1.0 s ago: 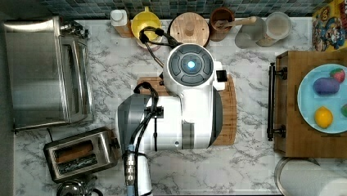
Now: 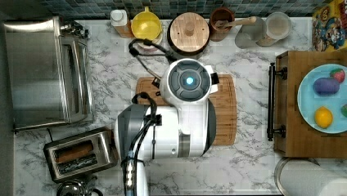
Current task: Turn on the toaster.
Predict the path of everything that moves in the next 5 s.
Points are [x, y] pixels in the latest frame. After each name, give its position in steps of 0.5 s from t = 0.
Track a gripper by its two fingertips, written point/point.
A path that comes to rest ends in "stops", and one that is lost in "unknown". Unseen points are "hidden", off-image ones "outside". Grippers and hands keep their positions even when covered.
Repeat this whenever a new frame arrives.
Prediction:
gripper: [176, 94]/[172, 92] [157, 111]/[152, 110] [143, 126]/[138, 126] [127, 134]/[121, 135] [120, 133]/[115, 134] [124, 135]/[120, 136] [124, 140]/[119, 141] [126, 139]/[121, 140] [127, 137]/[123, 138] stops

